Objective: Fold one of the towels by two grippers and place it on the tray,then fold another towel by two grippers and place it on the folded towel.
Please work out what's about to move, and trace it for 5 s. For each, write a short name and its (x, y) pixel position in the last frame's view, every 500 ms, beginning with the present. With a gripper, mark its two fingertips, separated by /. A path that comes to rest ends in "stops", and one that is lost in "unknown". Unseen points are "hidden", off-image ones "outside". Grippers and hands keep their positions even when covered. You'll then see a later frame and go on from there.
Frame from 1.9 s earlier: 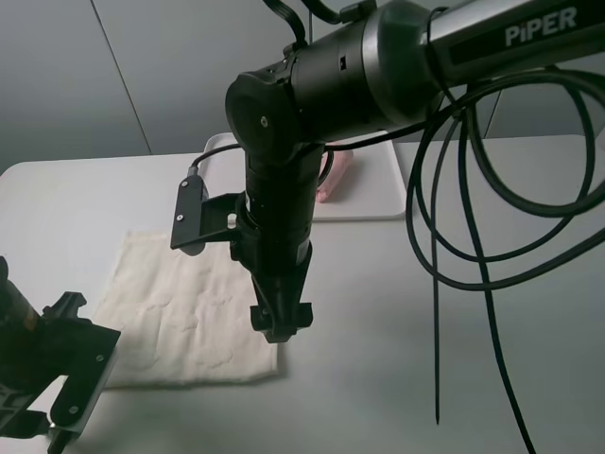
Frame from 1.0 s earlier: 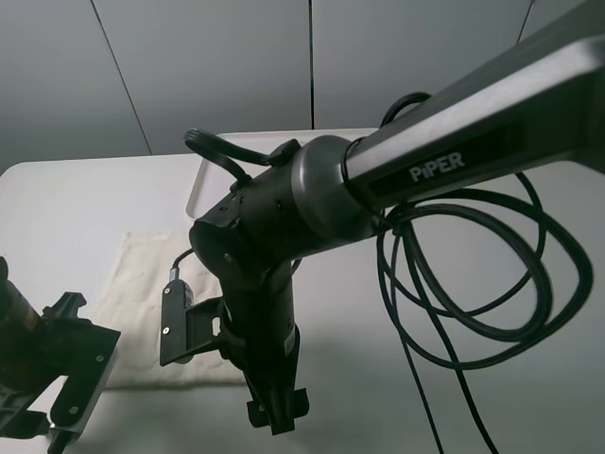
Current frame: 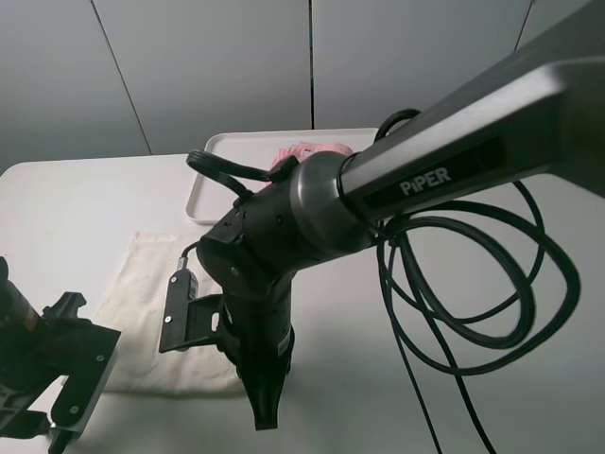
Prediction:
cream towel: (193, 315) (193, 315) (193, 318) (195, 314) (201, 294) (207, 279) (208, 278) (210, 276) (217, 270) stops
left gripper: (62, 416)/(85, 364) (67, 412)/(85, 367) (75, 393)/(84, 371) (82, 366)/(85, 361) (89, 316)/(91, 310) (96, 278)/(99, 272) (106, 269)/(110, 264) (114, 263)/(119, 256) (96, 275)/(116, 253) (95, 257)/(135, 254) (97, 261)/(143, 263)
right gripper: (268, 388)/(269, 380) (268, 387)/(268, 380) (267, 385)/(268, 379) (269, 373)/(270, 367) (278, 335)/(280, 328) (285, 302)/(288, 295) (288, 282)/(292, 276) (291, 263)/(295, 256) (270, 269)/(301, 245) (264, 272)/(320, 240) (267, 273)/(330, 242)

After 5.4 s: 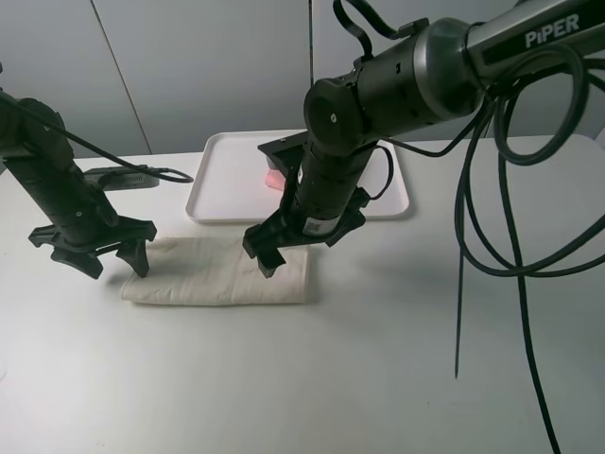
cream towel: (219, 270) (219, 270) (219, 270) (219, 270) (219, 270) (217, 269) (205, 264) (194, 265) (184, 269) (173, 272) (172, 273)
left gripper: (97, 278)/(144, 277) (96, 284)/(143, 282) (95, 288)/(142, 285) (95, 288)/(142, 285) (95, 288)/(141, 286) stops
right gripper: (268, 277)/(330, 246) (272, 275)/(335, 251) (268, 270)/(330, 252) (271, 280)/(327, 262) (277, 279)/(303, 267) (278, 274)/(294, 265) (257, 251)/(267, 245) (231, 245)/(241, 241) (207, 246)/(217, 244) (182, 247)/(193, 248) (175, 253)/(185, 254)

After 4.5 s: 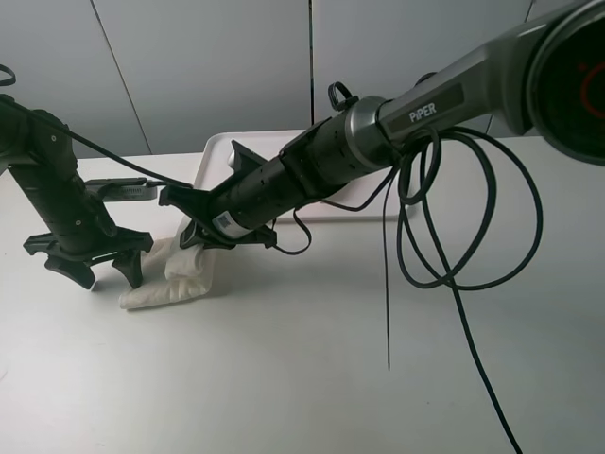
cream towel: (173, 272) (172, 273) (170, 274) (169, 275) (166, 275) (162, 274) (155, 268) stops
left gripper: (90, 289)/(137, 288) (92, 290)/(138, 288) (95, 290)/(139, 289) (97, 288)/(140, 287) (96, 266)/(141, 265) (93, 210)/(136, 205) (94, 193)/(137, 187) (91, 193)/(134, 187) stops
right gripper: (181, 247)/(192, 248) (175, 253)/(185, 254) (168, 259)/(178, 261) (162, 264)/(173, 266) (160, 264)/(171, 266) (155, 263)/(168, 268) (123, 252)/(152, 267) (103, 240)/(139, 257) (137, 246)/(178, 261) (163, 258)/(205, 270) (157, 272)/(193, 281)

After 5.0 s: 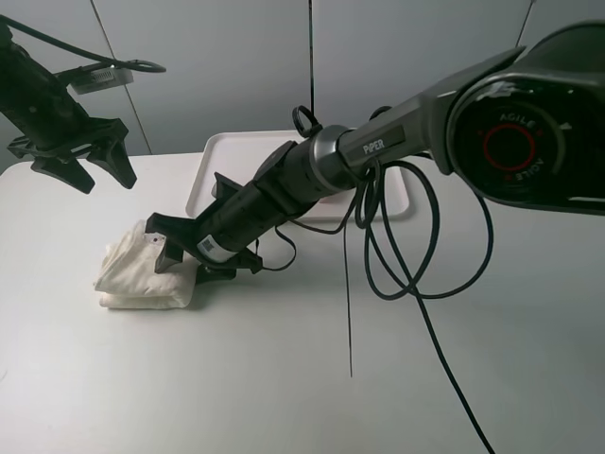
cream towel: (151, 266) (148, 264) (176, 222) (206, 135) (251, 129) (282, 151) (289, 157) stops
left gripper: (88, 193)/(130, 188) (91, 193)/(133, 187) (106, 187)/(146, 179) (111, 187)/(149, 179) (111, 187)/(148, 180) (111, 187)/(148, 180) (111, 189)/(148, 181) (109, 189)/(146, 182) outside outside outside
right gripper: (156, 272)/(194, 282) (165, 273)/(180, 277) (192, 220)/(201, 222) (220, 132)/(229, 135) (263, 124)/(273, 128) (295, 152)/(306, 156) (287, 153)/(326, 170) (327, 85)/(384, 89) outside outside outside

